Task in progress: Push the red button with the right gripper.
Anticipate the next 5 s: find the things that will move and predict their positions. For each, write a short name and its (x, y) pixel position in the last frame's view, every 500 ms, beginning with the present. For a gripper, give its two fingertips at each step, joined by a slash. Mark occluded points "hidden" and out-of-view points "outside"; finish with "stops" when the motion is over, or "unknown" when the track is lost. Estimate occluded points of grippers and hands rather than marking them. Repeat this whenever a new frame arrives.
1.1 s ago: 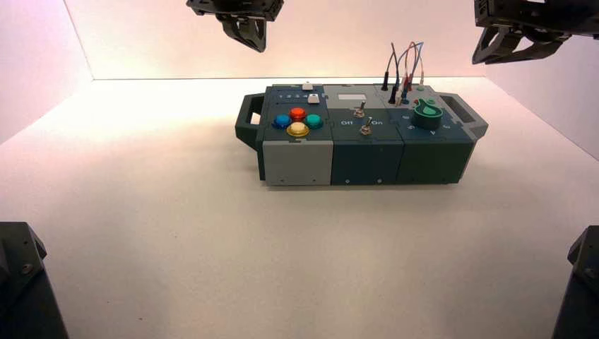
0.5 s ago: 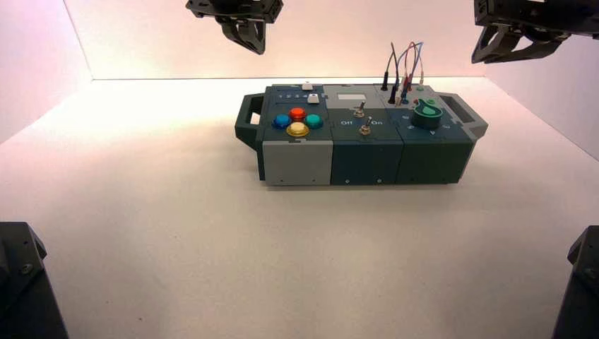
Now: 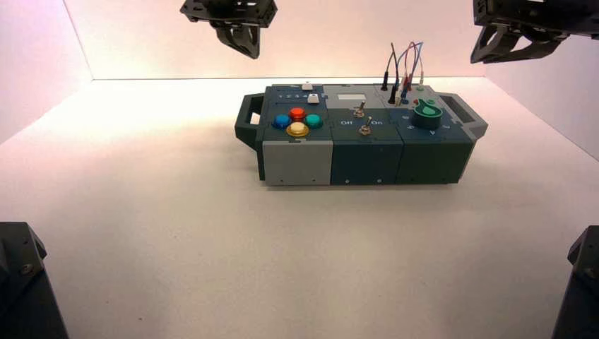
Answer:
robot's left gripper: (254, 57)/(254, 57) (238, 55)/(238, 55) (235, 53)/(235, 53) (209, 48)/(209, 48) (203, 50)/(203, 50) (202, 50)/(202, 50) (200, 49)/(200, 49) (199, 50)/(199, 50) stops
robot's right gripper: (469, 52)/(504, 56) (443, 47)/(476, 53) (406, 58)/(426, 61) (364, 59)/(364, 59) (335, 64)/(335, 64) (321, 77)/(322, 77) (311, 76)/(311, 76) (306, 80)/(306, 80) (296, 87)/(296, 87) (297, 96)/(298, 96) (297, 101)/(298, 101)

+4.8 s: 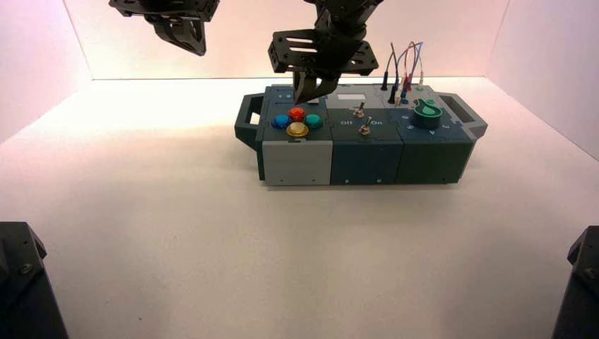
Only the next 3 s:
robot's left gripper: (198, 53)/(198, 53) (197, 59)/(197, 59) (197, 60)/(197, 60) (194, 58)/(194, 58) (193, 57)/(193, 57) (190, 43)/(190, 43) (185, 37)/(185, 37)
robot's right gripper: (297, 99)/(298, 99) (298, 107)/(298, 107) (301, 107)/(301, 107) (299, 90)/(300, 90) (296, 69)/(296, 69) (293, 63)/(294, 63) (293, 59)/(293, 59)

